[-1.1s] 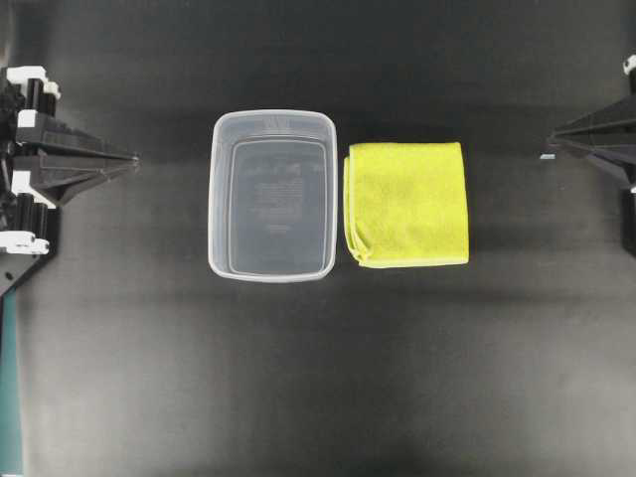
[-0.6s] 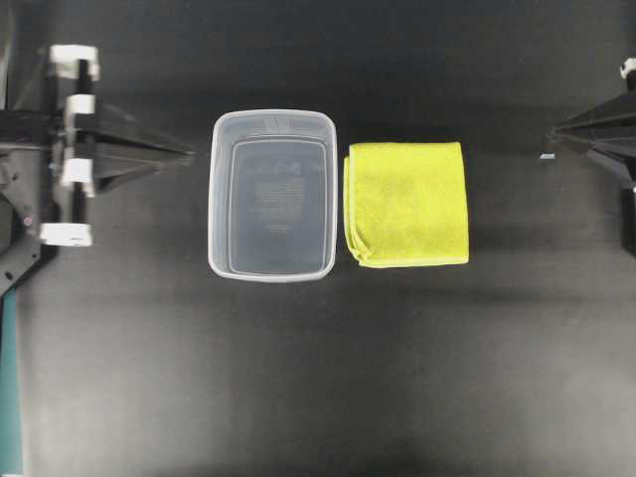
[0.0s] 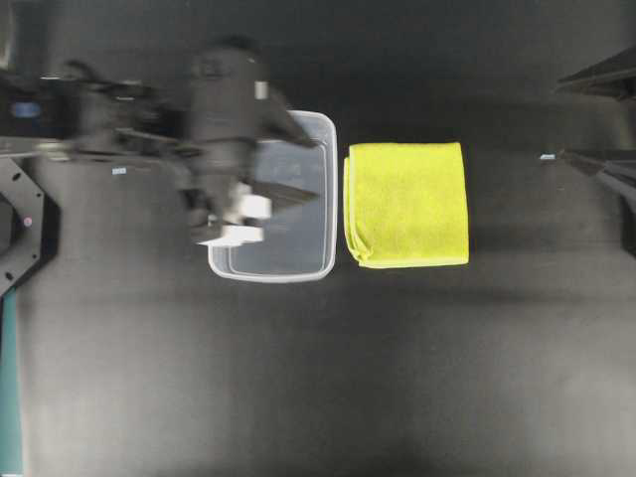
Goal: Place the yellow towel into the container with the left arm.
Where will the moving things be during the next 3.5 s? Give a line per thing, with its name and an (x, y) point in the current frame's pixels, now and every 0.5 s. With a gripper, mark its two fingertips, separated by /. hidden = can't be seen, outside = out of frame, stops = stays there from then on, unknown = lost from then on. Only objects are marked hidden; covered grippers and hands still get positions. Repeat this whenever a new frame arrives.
yellow towel: (406, 205) (406, 206) (406, 207) (406, 208) (349, 193) (293, 179) (282, 182) (272, 185)
robot's left gripper: (317, 134)/(318, 192) (417, 158)/(418, 228) (430, 180)/(425, 240) (425, 211)/(423, 227) (436, 190)/(434, 201) (324, 151)/(323, 164) (291, 157)/(290, 170) (289, 165)/(288, 177)
robot's right gripper: (572, 161)/(563, 76) (598, 152)/(588, 65) (615, 153)/(604, 65) (627, 151)/(615, 63) stops

